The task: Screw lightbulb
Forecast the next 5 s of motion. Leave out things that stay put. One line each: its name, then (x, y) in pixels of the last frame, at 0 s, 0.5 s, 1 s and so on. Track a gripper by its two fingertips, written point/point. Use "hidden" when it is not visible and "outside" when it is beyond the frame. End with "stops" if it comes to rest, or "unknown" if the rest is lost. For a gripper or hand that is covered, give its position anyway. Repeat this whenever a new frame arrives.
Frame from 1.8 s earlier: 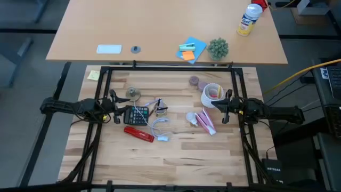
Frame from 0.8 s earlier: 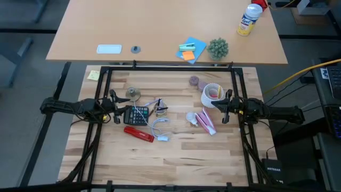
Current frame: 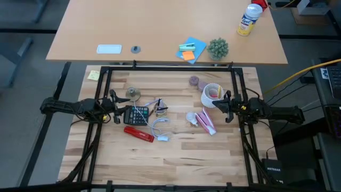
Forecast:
robot's right gripper: (212, 103)/(212, 103) (212, 103)/(212, 103) (212, 104)/(212, 104) (212, 105)/(212, 103) (215, 104)/(213, 99) (197, 108)/(199, 104) (192, 115)/(195, 112) (193, 117)/(197, 114) (192, 124)/(197, 121) (187, 122)/(192, 119) (187, 122)/(191, 119)

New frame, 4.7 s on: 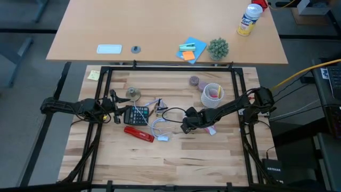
white lightbulb: (188, 117) (186, 116) (185, 109) (196, 97) (199, 92) (198, 91) (201, 89) (205, 86) stops
round metal lamp base with socket: (133, 94) (133, 94) (133, 94) (133, 94) (133, 94) (133, 94) (133, 94) (133, 94) (134, 94) (136, 93) (140, 93)
robot's left gripper: (130, 100)/(131, 105) (130, 100)/(131, 105) (130, 100)/(131, 105) (130, 100)/(131, 105) (128, 96)/(129, 100) (129, 93)/(131, 98) (131, 91)/(134, 96) (130, 90)/(133, 94) (131, 90)/(134, 94) (134, 91)/(135, 92) (138, 87)/(139, 87)
robot's right gripper: (187, 122)/(192, 119) (186, 121)/(190, 118) (185, 113)/(188, 110) (192, 101)/(195, 97) (196, 97)/(199, 93) (196, 97)/(198, 92) (194, 94)/(196, 89) (199, 92)/(200, 86) (201, 91)/(203, 85) stops

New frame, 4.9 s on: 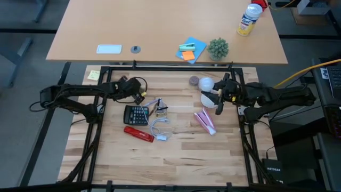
white lightbulb: (206, 86) (210, 85) (211, 86) (210, 87) (209, 91) (207, 99) (206, 101) (205, 101) (205, 102) (190, 107) (167, 111)
round metal lamp base with socket: (137, 93) (152, 94) (163, 104) (173, 120) (179, 130) (171, 121) (170, 118) (168, 120) (166, 123) stops
coiled white cord with plug: (160, 129) (167, 133) (172, 136) (182, 148) (191, 158) (191, 153) (188, 150) stops
clear cup with pens: (160, 108) (160, 108) (160, 108) (160, 108) (160, 108) (160, 107) (155, 104) stops
robot's left gripper: (138, 88)/(138, 88) (148, 92)/(148, 93) (158, 104)/(158, 104) (175, 128)/(175, 128) (176, 129)/(176, 129) (169, 121)/(169, 121) (168, 114)/(168, 114) (168, 121)/(168, 123) (171, 119)/(173, 124) (164, 114)/(165, 119) (152, 120)/(153, 124)
robot's right gripper: (202, 91)/(204, 85) (206, 90)/(207, 84) (206, 91)/(207, 85) (206, 92)/(207, 86) (205, 97)/(206, 91) (205, 108)/(204, 101) (204, 107)/(203, 101) (204, 107)/(203, 101) (202, 109)/(201, 102) (188, 113)/(187, 106) (166, 115)/(166, 109)

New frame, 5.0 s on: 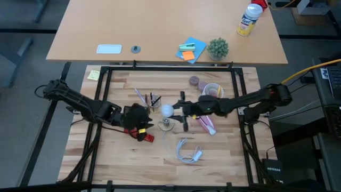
robot's left gripper: (152, 120)/(153, 124) (149, 121)/(151, 124) (155, 114)/(157, 116) (158, 117)/(160, 119) (158, 117)/(160, 119) (158, 117)/(160, 119) (158, 117)/(160, 119) (157, 123)/(159, 125) (158, 121)/(159, 123) (159, 113)/(161, 115) (160, 112)/(161, 114)
robot's right gripper: (166, 115)/(166, 109) (164, 110)/(163, 104) (170, 115)/(169, 109) (164, 120)/(163, 115) stops

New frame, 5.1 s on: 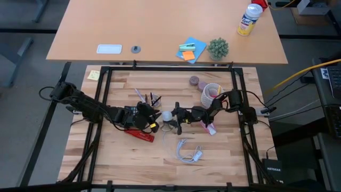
robot's left gripper: (160, 112)/(161, 114) (164, 111)/(165, 113) (165, 108)/(166, 110) (168, 113)/(169, 115) (166, 115)/(168, 118) stops
robot's right gripper: (163, 120)/(163, 115) (163, 120)/(163, 115) (163, 120)/(163, 115) (163, 120)/(163, 115) (163, 120)/(163, 116) (163, 121)/(163, 116) (163, 122)/(163, 114) (165, 124)/(164, 116) (172, 125)/(171, 118) (176, 133)/(173, 127) (174, 129)/(173, 126)

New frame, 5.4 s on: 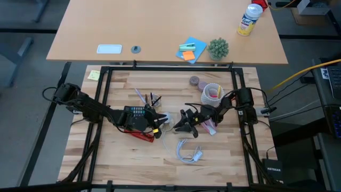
robot's right gripper: (175, 130)/(174, 128) (178, 129)/(178, 129) (165, 118)/(165, 118) (164, 114)/(164, 114) (164, 111)/(164, 111) (164, 112)/(164, 112) stops

